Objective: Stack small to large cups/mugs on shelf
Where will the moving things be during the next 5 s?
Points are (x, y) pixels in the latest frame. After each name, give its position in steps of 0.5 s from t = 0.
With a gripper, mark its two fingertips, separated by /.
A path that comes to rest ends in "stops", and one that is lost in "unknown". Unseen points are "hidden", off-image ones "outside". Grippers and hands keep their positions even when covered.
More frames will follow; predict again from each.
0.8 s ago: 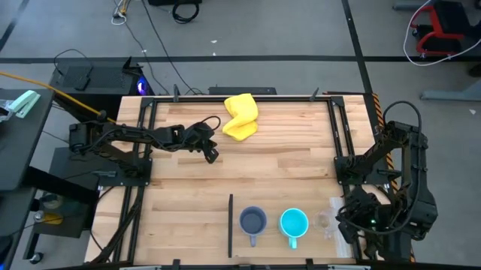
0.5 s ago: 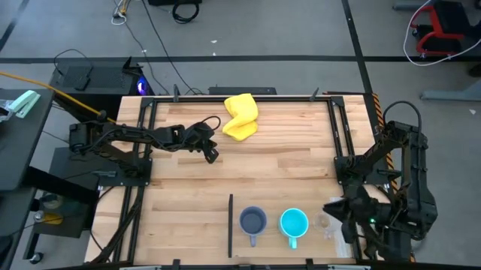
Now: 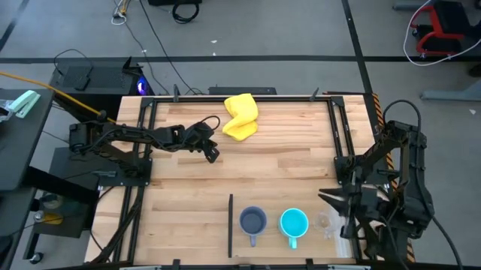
robot's left gripper: (216, 144)/(217, 145) (216, 145)/(217, 145) (223, 147)/(224, 148) (228, 157)/(228, 157) (220, 152)/(219, 153) (180, 139)/(180, 141) (177, 144)/(177, 144) (184, 148)/(184, 149) (188, 150)/(187, 151) stops
robot's right gripper: (319, 195)/(320, 190) (319, 232)/(319, 227) (298, 261)/(296, 255) (326, 176)/(323, 171) (334, 156)/(331, 153) (332, 148)/(330, 145) (324, 151)/(323, 148) (313, 158)/(312, 155) (305, 166)/(304, 163) stops

